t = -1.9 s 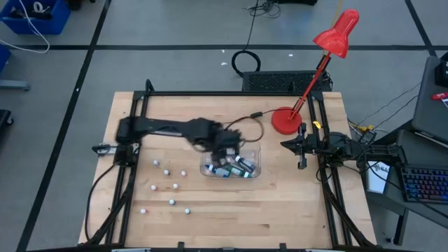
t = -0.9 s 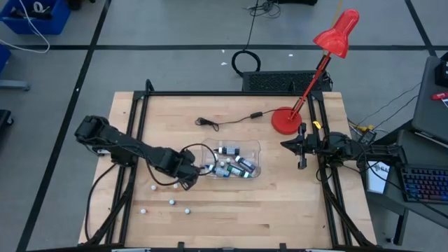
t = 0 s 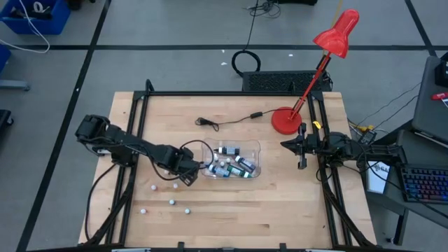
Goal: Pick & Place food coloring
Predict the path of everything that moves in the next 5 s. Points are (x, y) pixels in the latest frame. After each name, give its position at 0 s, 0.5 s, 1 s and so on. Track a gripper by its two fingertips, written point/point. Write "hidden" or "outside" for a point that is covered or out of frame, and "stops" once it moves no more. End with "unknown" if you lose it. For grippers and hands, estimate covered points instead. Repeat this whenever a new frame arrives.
robot's left gripper: (179, 168)/(186, 174) (180, 170)/(186, 174) (183, 172)/(187, 175) (183, 173)/(186, 176) (183, 172)/(186, 176) (185, 172)/(186, 173) (191, 151)/(193, 153) (210, 146)/(211, 148) (210, 149)/(211, 151) (210, 150)/(211, 152) (211, 153)/(212, 155)

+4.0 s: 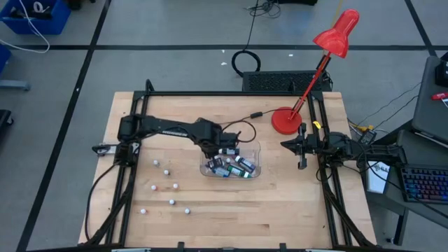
robot's left gripper: (210, 149)/(211, 151) (210, 150)/(211, 152) (211, 153)/(212, 155) (210, 152)/(212, 157) (214, 145)/(217, 151) (202, 161)/(202, 168) (195, 195)/(194, 203) (191, 209)/(188, 216) stops

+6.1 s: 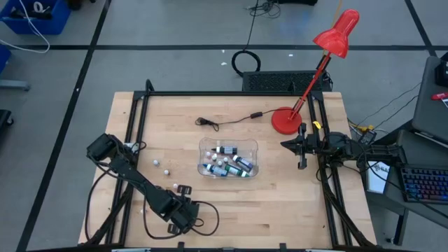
small white-capped food coloring bottle: hidden hidden hidden hidden hidden hidden (245, 207) (252, 202) (260, 195) (266, 188) (269, 185)
robot's left gripper: (189, 208)/(187, 215) (189, 208)/(187, 215) (189, 209)/(187, 217) (188, 208)/(186, 215) (188, 208)/(186, 215) (189, 209)/(188, 212) (194, 205)/(194, 205) (190, 202)/(189, 203) (171, 199)/(172, 203) (171, 194)/(174, 204) (170, 195)/(173, 204)

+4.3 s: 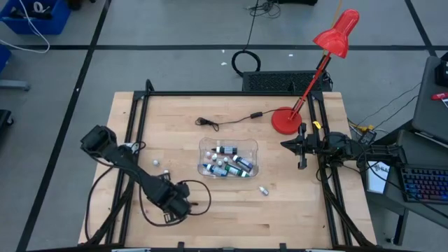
small white-capped food coloring bottle: (264, 190) (269, 185) stops
robot's left gripper: (169, 196)/(171, 204) (168, 193)/(171, 203) (170, 195)/(173, 205) (170, 196)/(172, 206) (168, 197)/(171, 207) (169, 197)/(171, 206) (170, 196)/(171, 206) (171, 198)/(172, 207) (171, 201)/(171, 205) (184, 200)/(184, 203) (207, 154)/(207, 157)

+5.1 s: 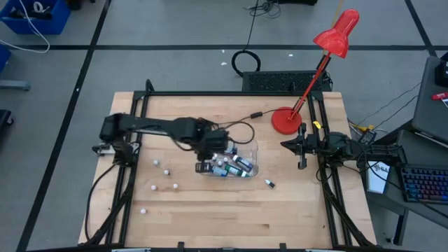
robot's left gripper: (210, 153)/(210, 155) (210, 161)/(210, 164) (211, 161)/(211, 164) (212, 162)/(211, 168) (215, 158)/(215, 167) (214, 166)/(211, 176) (199, 161)/(196, 172) (186, 147)/(186, 158) (179, 142)/(180, 152) (173, 137)/(175, 147) (172, 136)/(174, 146)

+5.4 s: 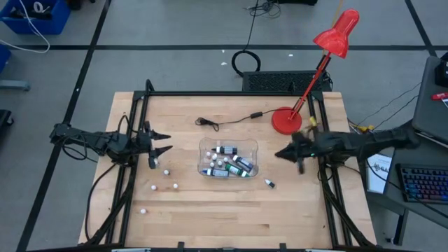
robot's right gripper: (276, 154)/(276, 154) (270, 187)/(270, 187) (266, 194)/(271, 188) (270, 188)/(274, 182) (269, 191)/(274, 185) (264, 187)/(266, 180) (262, 183)/(264, 176) (265, 171)/(266, 163) (261, 174)/(260, 167) (256, 179)/(256, 171) (259, 187)/(258, 180)

